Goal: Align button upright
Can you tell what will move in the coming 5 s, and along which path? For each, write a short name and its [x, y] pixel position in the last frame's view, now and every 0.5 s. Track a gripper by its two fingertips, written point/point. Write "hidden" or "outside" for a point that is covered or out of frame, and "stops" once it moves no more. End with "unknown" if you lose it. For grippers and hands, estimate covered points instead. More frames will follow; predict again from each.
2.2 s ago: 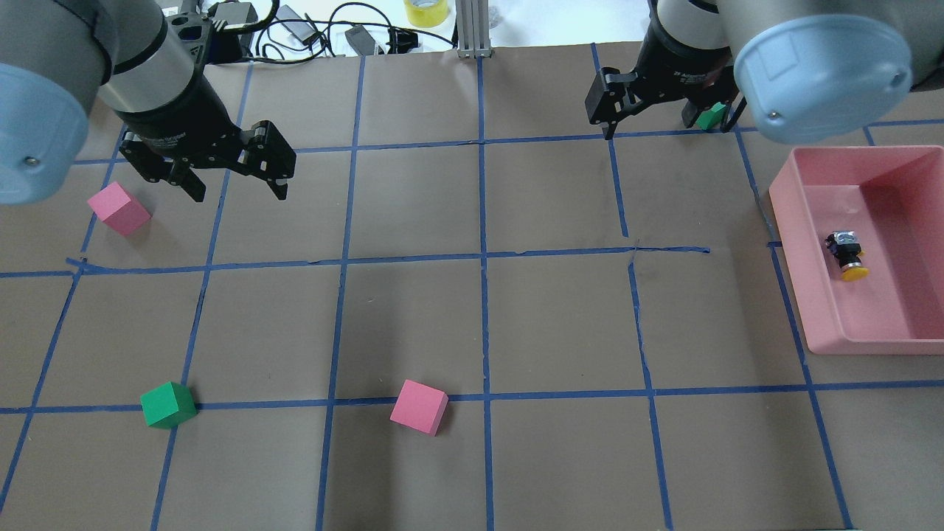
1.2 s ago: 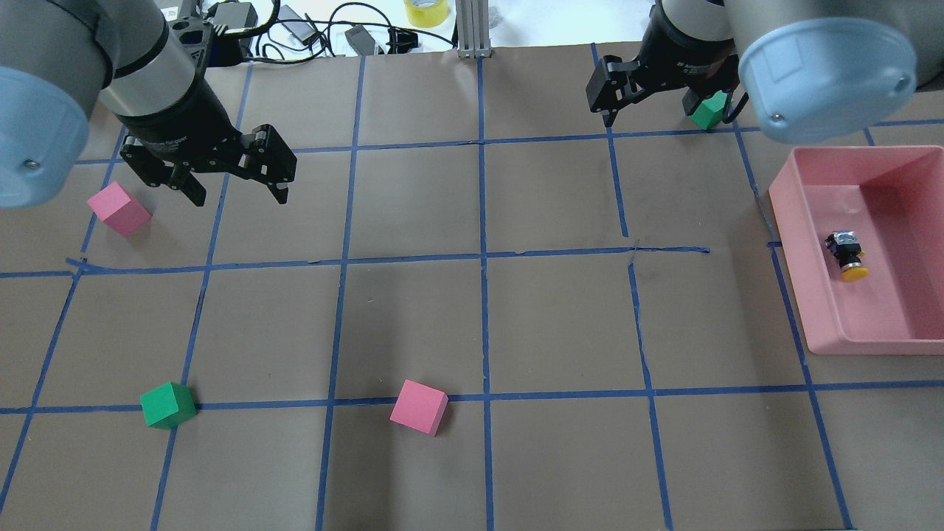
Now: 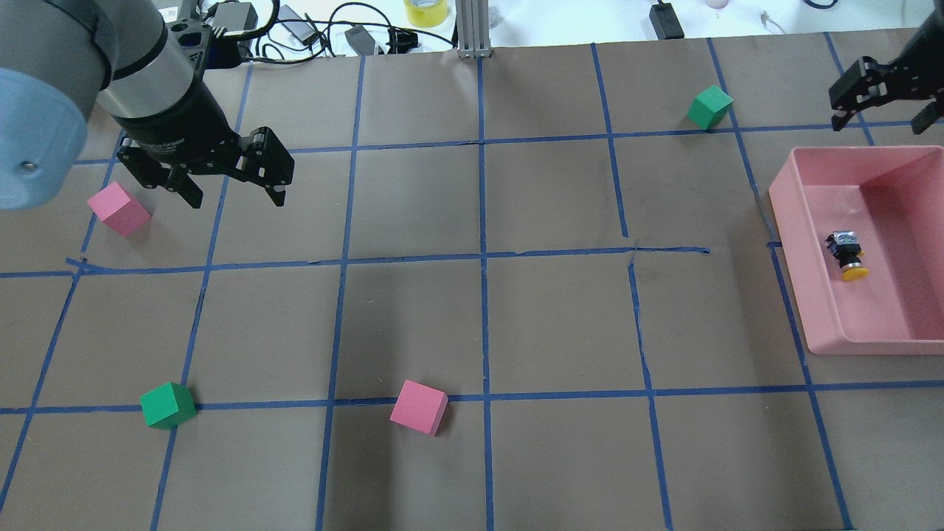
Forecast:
yellow-capped black push button: [847, 255] [847, 255] [847, 255] [847, 255] [847, 255] [847, 255] [847, 255] [847, 255] [847, 255] [854, 249] [868, 221]
robot's right gripper: [838, 122]/[912, 126] [851, 185]/[916, 187] [837, 227]/[895, 225] [834, 234]/[891, 231] [830, 238]/[886, 235] [825, 241]/[879, 238] [825, 238]/[879, 235] [825, 240]/[879, 237] [833, 244]/[867, 242] [842, 239]/[865, 236] [861, 216]/[885, 214]

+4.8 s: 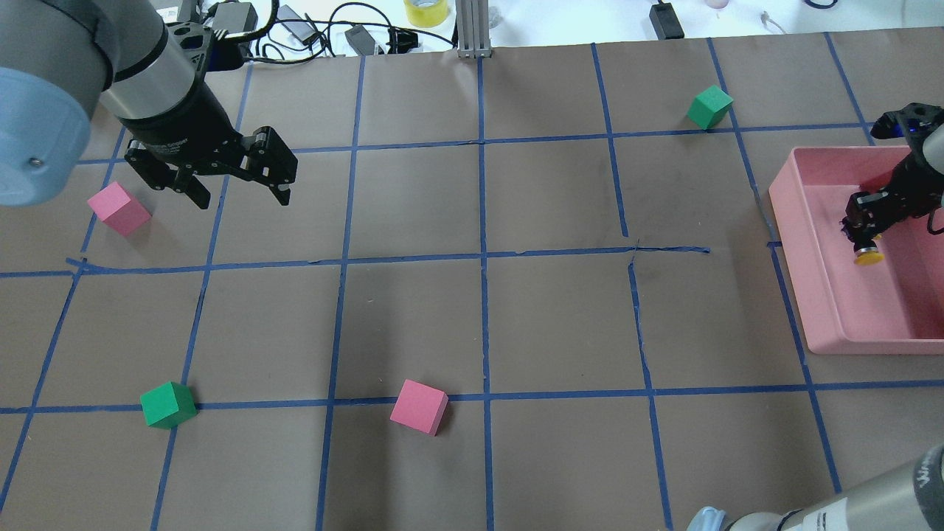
yellow-capped black push button: [863, 240] [878, 187] [797, 150] [679, 159] [563, 181] [500, 220] [480, 245] [477, 259] stops
robot's left gripper: [210, 203]/[283, 200] [209, 205]/[284, 201] [209, 207]/[283, 202] [208, 212]/[282, 209] [204, 215]/[279, 213] [208, 246]/[283, 244] [211, 277]/[286, 275] [220, 311]/[295, 309] [246, 329]/[311, 329] [303, 331]/[367, 330] [346, 336]/[410, 333]
robot's right gripper: [853, 229]/[876, 226] [869, 174]/[894, 171] [788, 130]/[812, 127] [668, 136]/[693, 135] [544, 168]/[568, 166] [478, 211]/[500, 207] [468, 234]/[489, 229] [466, 251]/[488, 247] [459, 216]/[509, 206] [551, 163]/[613, 156] [608, 117]/[684, 106]

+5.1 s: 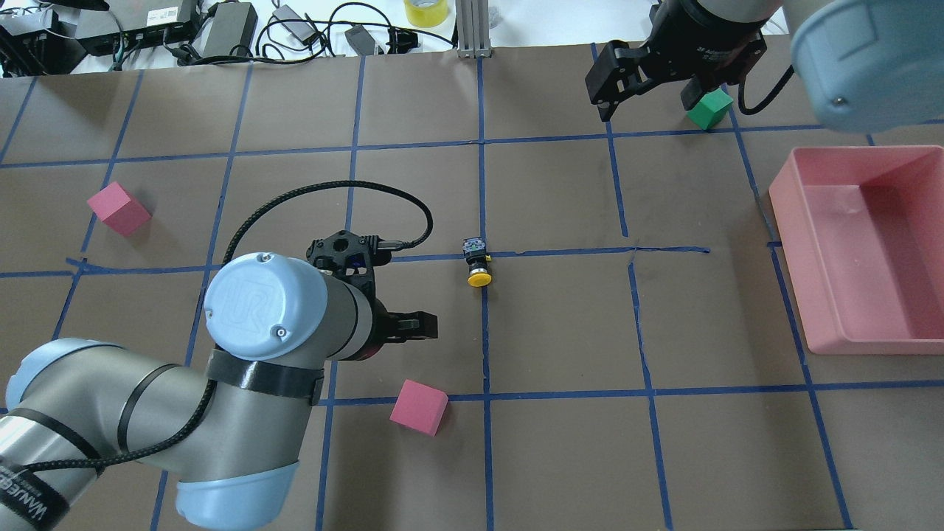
robot's left gripper: [354, 335]/[418, 331] [392, 325]/[453, 318] [406, 321]/[467, 309] [434, 319]/[492, 306] [448, 315]/[503, 303] [454, 304]/[506, 293] [462, 295]/[513, 287] [457, 283]/[508, 284] [451, 276]/[501, 278] [461, 283]/[505, 282] [462, 280]/[500, 280]
robot's right gripper: [605, 113]/[682, 103] [602, 110]/[678, 104] [608, 116]/[684, 110] [614, 115]/[689, 110] [624, 119]/[699, 116] [620, 123]/[695, 120] [619, 138]/[693, 134] [620, 140]/[694, 135] [595, 146]/[672, 139] stops

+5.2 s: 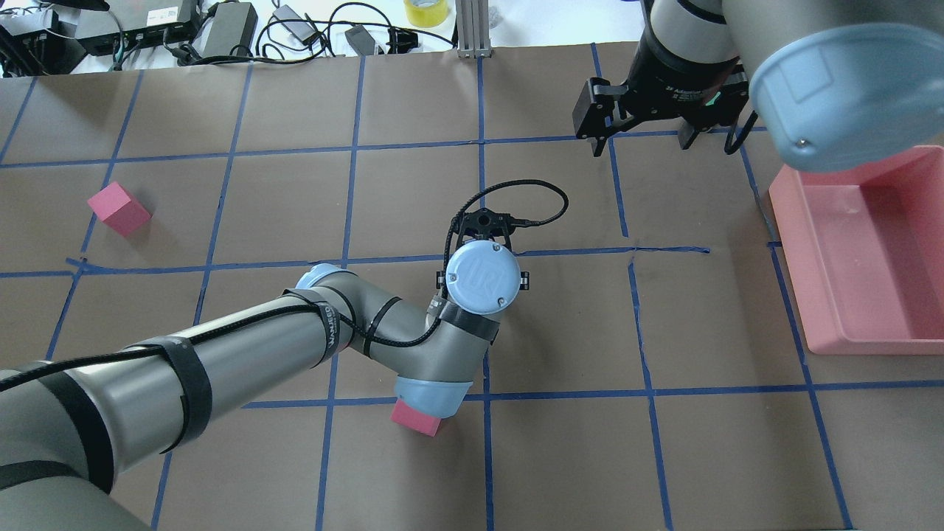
yellow-capped black push button: hidden hidden [465, 270] [456, 278] [440, 293] [461, 307] [479, 304] [479, 300] [475, 298] stops
robot's left gripper: [468, 281]/[492, 282] [470, 272]/[492, 273] [451, 274]/[474, 276] [420, 289]/[444, 289] [411, 304]/[437, 299] [455, 321]/[479, 309] [479, 316]/[498, 298] [479, 314]/[495, 294] [477, 310]/[491, 289] [469, 306]/[481, 285] [471, 304]/[483, 282]

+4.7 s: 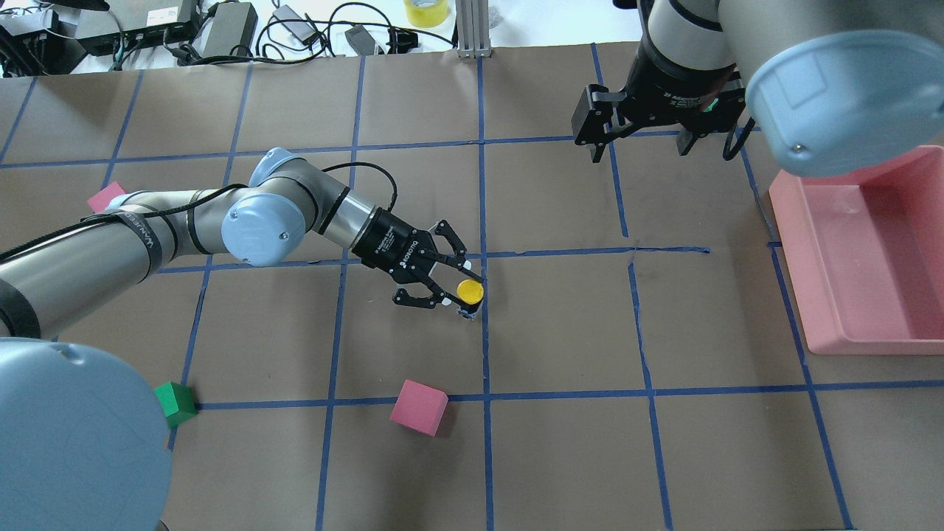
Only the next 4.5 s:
robot's left gripper: [468, 305]/[480, 284] [472, 304]/[483, 282] [472, 306]/[483, 284] [472, 308]/[483, 286] [460, 312]/[483, 269] [409, 268]/[444, 221] [327, 239]/[373, 198] [203, 198]/[270, 178] [142, 188]/[222, 173] [151, 183]/[230, 166]

